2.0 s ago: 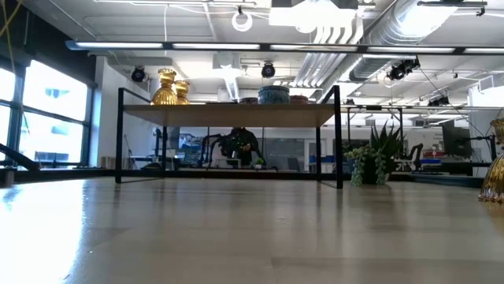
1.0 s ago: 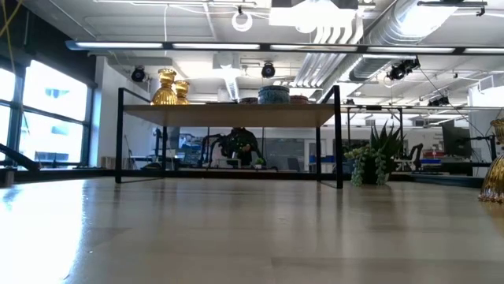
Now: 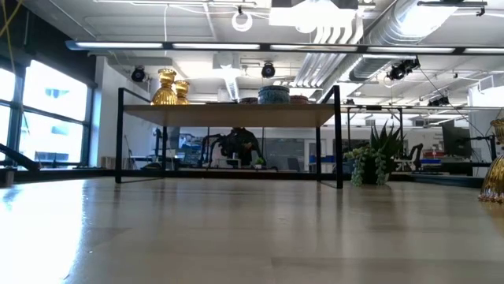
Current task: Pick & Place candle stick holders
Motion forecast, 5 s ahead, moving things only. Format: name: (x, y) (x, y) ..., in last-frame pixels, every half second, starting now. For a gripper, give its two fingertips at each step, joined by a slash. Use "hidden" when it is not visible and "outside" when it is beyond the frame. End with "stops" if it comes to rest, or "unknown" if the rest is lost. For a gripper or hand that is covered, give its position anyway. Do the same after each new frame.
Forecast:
gold ribbed glass candlestick holder: (501, 161) (501, 161) (501, 161) (501, 161) (501, 161) (501, 161) (500, 160) (493, 135) (481, 73) (462, 21) (445, 1)
robot's right gripper: outside outside outside outside outside (483, 161)/outside (488, 157)/(500, 154) (482, 151)/(490, 149) (454, 80)/(458, 83) outside outside

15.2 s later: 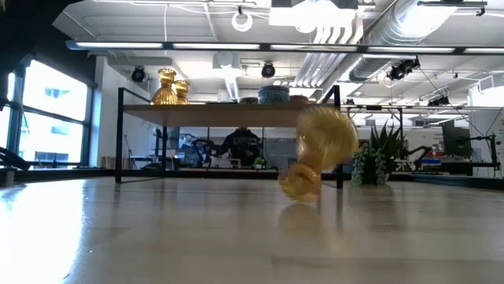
gold ribbed glass candlestick holder: (319, 152) (334, 166) (341, 171) stops
robot's left gripper: outside outside outside outside outside outside outside outside (246, 23)/outside (284, 29)/outside (282, 96)/(330, 57)

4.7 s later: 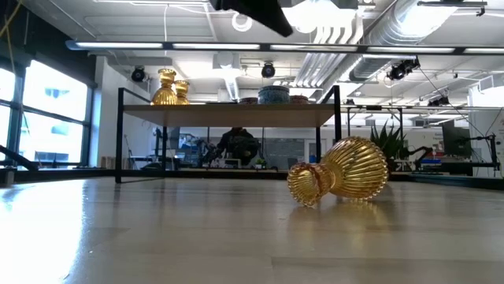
gold ribbed glass candlestick holder: (341, 171) (342, 171) (342, 171) (354, 172) (366, 172) (388, 173) (392, 173) (382, 173) (372, 172) (352, 170) (365, 168)
robot's left gripper: (293, 36)/outside (274, 133)/(322, 114) (286, 159)/(339, 141) (294, 161)/(349, 144) (323, 171)/(389, 144) (327, 177)/(384, 156) (323, 213)/(377, 211) (325, 221)/(371, 229) (329, 236)/(344, 238) (290, 249)/(302, 248) (323, 247)/(337, 242)

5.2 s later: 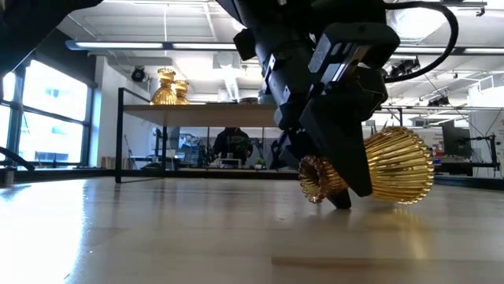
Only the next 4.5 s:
gold ribbed glass candlestick holder: (370, 167) (384, 166) (398, 166) (411, 164) (415, 163) (383, 145) (358, 59) (277, 8) (213, 9) (200, 9)
robot's left gripper: (333, 246)/(348, 240) (339, 244)/(355, 238) (367, 235)/(384, 226) (373, 229)/(389, 221) (384, 223)/(401, 217) (361, 161)/(379, 155) (354, 80)/(372, 70) (242, 34)/(255, 24) (194, 18)/(212, 10) (176, 2)/outside

